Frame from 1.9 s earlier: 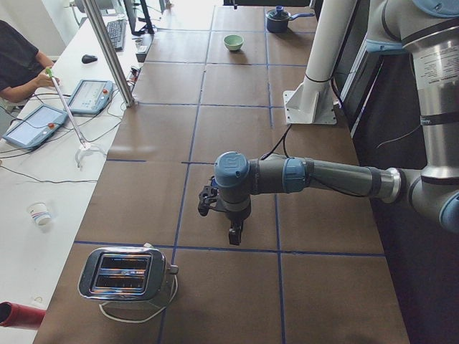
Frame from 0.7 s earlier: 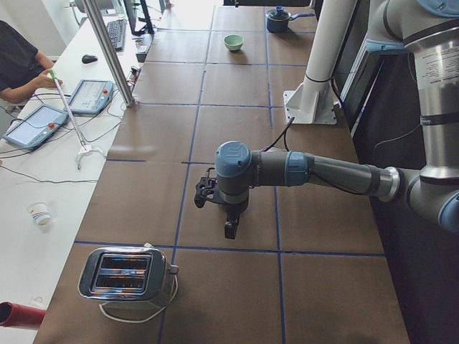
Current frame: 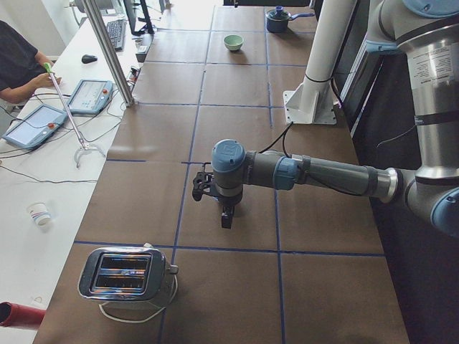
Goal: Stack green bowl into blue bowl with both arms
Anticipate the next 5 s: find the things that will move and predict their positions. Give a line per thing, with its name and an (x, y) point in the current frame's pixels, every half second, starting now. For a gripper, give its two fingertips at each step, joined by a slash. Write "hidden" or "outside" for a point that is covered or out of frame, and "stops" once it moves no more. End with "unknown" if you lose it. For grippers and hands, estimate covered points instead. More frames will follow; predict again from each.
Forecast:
blue bowl: (225, 189) (225, 189) (225, 189) (223, 184) (213, 142) (222, 122) (232, 102) stops
robot's left gripper: (229, 223)/(233, 200) (223, 212)/(224, 191) (225, 206)/(224, 188) (219, 186)/(219, 181) (220, 125)/(219, 124) (229, 105)/(229, 104) (235, 106)/(235, 106) (235, 107)/(235, 105) (234, 105)/(231, 95) (231, 98)/(226, 82) (231, 98)/(226, 82)
robot's right gripper: (235, 8)/(232, 2) (236, 8)/(232, 3) (236, 9)/(232, 4) (236, 9)/(232, 4) (236, 9)/(232, 4) (236, 9)/(232, 4) (235, 9)/(232, 5) (235, 9)/(231, 5) (235, 13)/(232, 9) (229, 33)/(229, 28) (229, 43)/(229, 39)

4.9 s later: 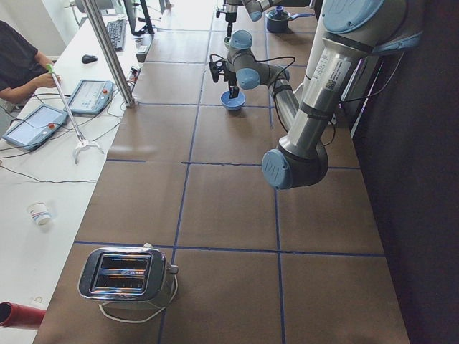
green bowl: (233, 42) (229, 48) (225, 55) (221, 60) hidden hidden hidden hidden hidden hidden hidden
robot's left gripper: (231, 98)/(226, 82) (230, 102)/(226, 87) (227, 131)/(227, 114) (226, 150)/(228, 132) (226, 152)/(228, 134) (226, 152)/(228, 134) (226, 152)/(228, 134) (226, 152)/(228, 134) (226, 153)/(228, 135) (222, 176)/(228, 158) (216, 224)/(225, 202)
robot's right gripper: (229, 42)/(229, 38) (229, 42)/(229, 42) (226, 47)/(226, 46) (224, 68)/(224, 68) (233, 85)/(233, 85) (234, 89)/(235, 89) (235, 90)/(236, 90) (235, 90)/(237, 88) (234, 80)/(238, 75) (229, 48)/(231, 43) (226, 16)/(225, 11)

